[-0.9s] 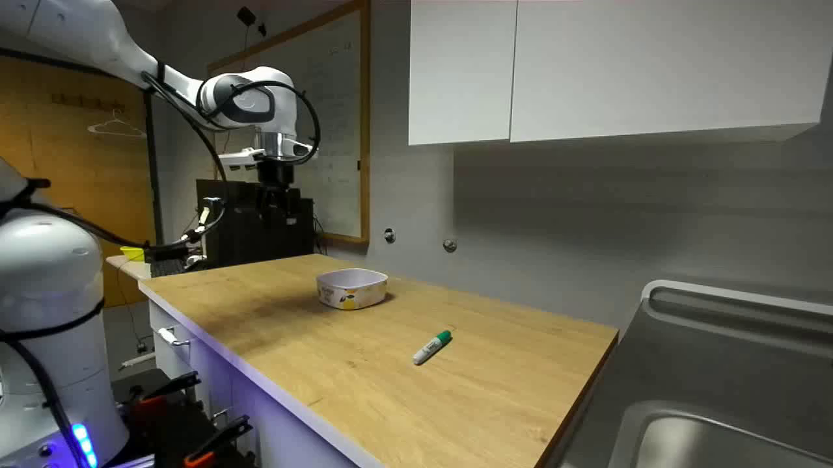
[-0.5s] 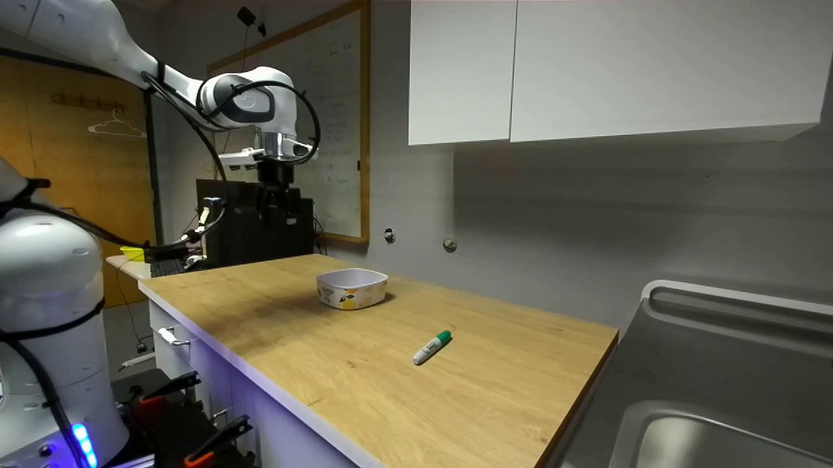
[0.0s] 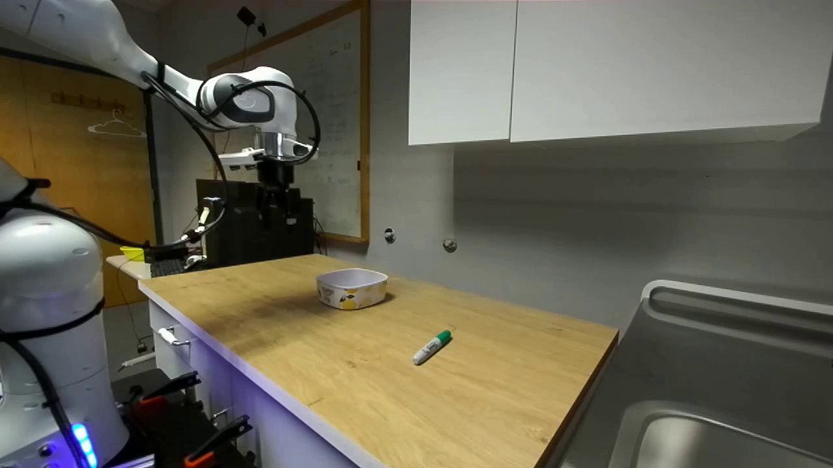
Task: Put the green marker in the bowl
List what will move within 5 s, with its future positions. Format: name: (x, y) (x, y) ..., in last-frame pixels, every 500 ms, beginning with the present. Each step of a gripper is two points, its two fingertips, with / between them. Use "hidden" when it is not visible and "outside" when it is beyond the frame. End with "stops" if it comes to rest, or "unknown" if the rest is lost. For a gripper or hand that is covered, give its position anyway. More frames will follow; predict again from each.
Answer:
gripper: (289, 233)/(268, 229) (295, 234)/(274, 231) (330, 230)/(307, 228) (376, 254)/(349, 249) (417, 288)/(387, 281) (445, 319)/(414, 305) (445, 331)/(414, 314) (442, 338)/(412, 321) (448, 343)/(416, 324) (448, 349)/(415, 329) (449, 352)/(415, 334)

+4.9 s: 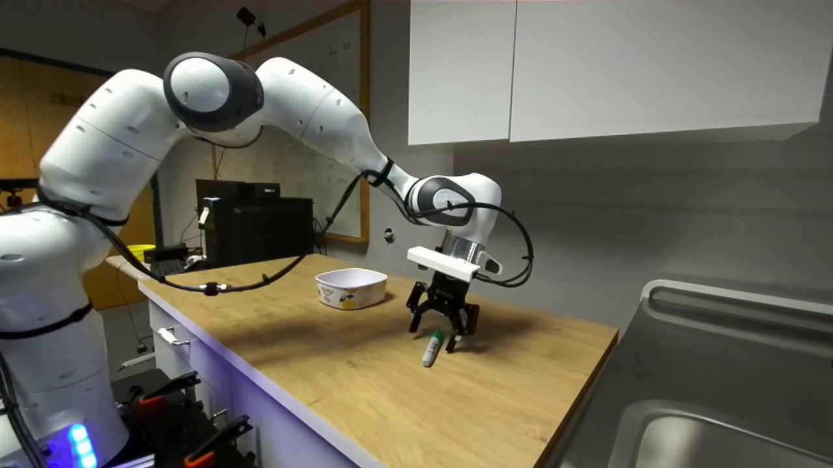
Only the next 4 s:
green marker: (433, 348) (432, 348) (420, 332) (398, 304) (355, 256) (323, 257) (321, 277) hidden hidden
gripper: (449, 351)/(414, 333) (445, 350)/(427, 342) (440, 342)/(431, 339) (414, 300)/(407, 297) (369, 253)/(362, 252) (335, 253)/(329, 253) (334, 274)/(327, 274) (335, 281)/(327, 280) (343, 274)/(320, 272)

